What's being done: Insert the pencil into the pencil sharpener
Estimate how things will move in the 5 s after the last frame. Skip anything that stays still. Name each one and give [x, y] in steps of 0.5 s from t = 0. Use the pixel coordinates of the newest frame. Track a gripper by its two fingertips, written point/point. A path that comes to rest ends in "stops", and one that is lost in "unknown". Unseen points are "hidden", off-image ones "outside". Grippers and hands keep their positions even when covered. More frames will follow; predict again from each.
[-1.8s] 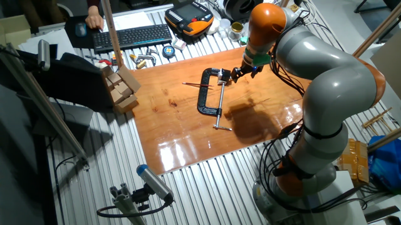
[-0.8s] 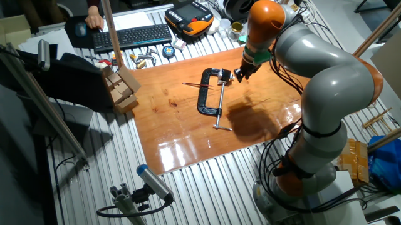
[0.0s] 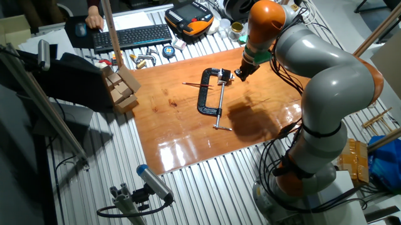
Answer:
gripper: [242, 80]/[242, 80] [240, 81]/[242, 80] [241, 81]/[241, 81] [239, 83]/[239, 83] [235, 84]/[235, 84] [231, 85]/[231, 85] [228, 86]/[228, 86] [225, 86]/[225, 86] [225, 86]/[225, 86] [225, 86]/[225, 86] [219, 85]/[219, 85]

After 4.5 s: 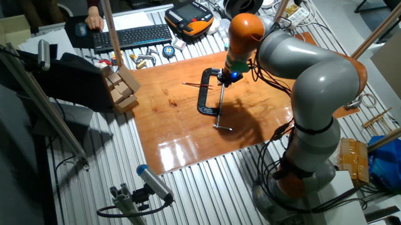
gripper: [225, 86]/[225, 86] [219, 85]/[219, 85] [214, 86]/[214, 86] [211, 87]/[211, 87] [208, 88]/[208, 88] [206, 89]/[206, 89] [204, 88]/[204, 88] stops

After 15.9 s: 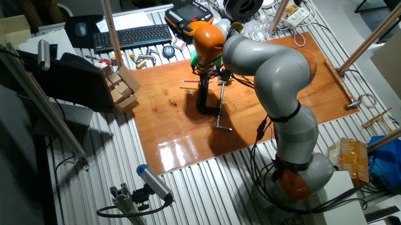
red pencil: [197, 82] [195, 79] [196, 77] [198, 75] [200, 74] stops
gripper: [201, 82]/[201, 83] [199, 79]/[199, 80] [200, 76]/[200, 77] [203, 75]/[203, 76] [205, 75]/[205, 76] stops

